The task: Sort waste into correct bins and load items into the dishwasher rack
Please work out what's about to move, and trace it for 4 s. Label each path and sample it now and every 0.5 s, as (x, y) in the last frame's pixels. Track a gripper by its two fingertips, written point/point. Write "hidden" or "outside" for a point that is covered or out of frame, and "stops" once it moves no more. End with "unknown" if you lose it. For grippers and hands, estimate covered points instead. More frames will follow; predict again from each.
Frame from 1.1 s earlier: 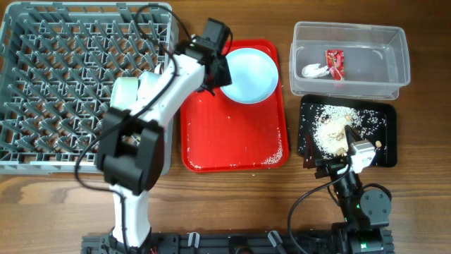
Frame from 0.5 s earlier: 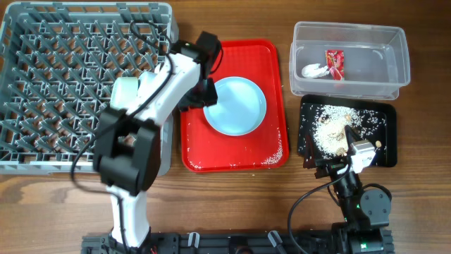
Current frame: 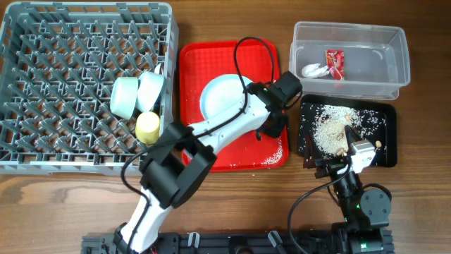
light blue plate: (228, 101) (228, 100) (228, 109) (122, 95) (97, 95) (92, 116) stops
robot's left gripper: (262, 124)/(274, 130) (258, 111)/(269, 117) (255, 122)/(255, 122) (121, 70)/(121, 70) (104, 87)/(104, 87) (94, 95)/(122, 90) (105, 181)/(163, 211) (174, 135)/(201, 175) (133, 134)/(166, 137)

